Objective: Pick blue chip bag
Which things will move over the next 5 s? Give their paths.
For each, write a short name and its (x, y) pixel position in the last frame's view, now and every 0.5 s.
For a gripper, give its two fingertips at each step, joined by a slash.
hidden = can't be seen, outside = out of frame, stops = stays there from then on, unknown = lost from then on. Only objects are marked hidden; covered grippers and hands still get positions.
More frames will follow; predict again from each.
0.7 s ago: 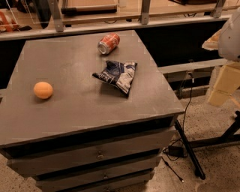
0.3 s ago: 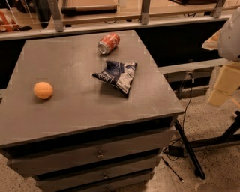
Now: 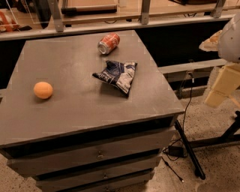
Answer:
blue chip bag: (118, 76) (118, 76) (118, 76) (118, 76) (118, 76) (118, 76) (118, 76) (118, 76) (118, 76) (114, 76) (109, 76)
robot gripper with cream fingers: (207, 105)/(200, 47) (193, 112)/(195, 54) (171, 112)/(186, 60) (155, 110)/(179, 64) (149, 108)/(175, 63) (141, 107)/(168, 64) (133, 107)/(160, 67) (125, 107)/(151, 70) (120, 105)/(140, 72) (114, 102)/(128, 77) (118, 93)/(124, 82)

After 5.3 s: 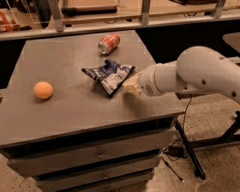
blue chip bag: (109, 76) (109, 76) (109, 76) (109, 76) (109, 76) (109, 76) (104, 77) (98, 78) (95, 77) (94, 75) (92, 68)
robot gripper with cream fingers: (124, 86)/(124, 84) (123, 75)/(124, 73) (116, 77)/(122, 69) (107, 83)/(122, 66) (100, 93)/(127, 60) (96, 96)/(122, 63) (95, 96)/(115, 66) (94, 93)/(108, 69) (94, 90)/(102, 73) (93, 86)/(101, 71) (93, 76)/(100, 64)

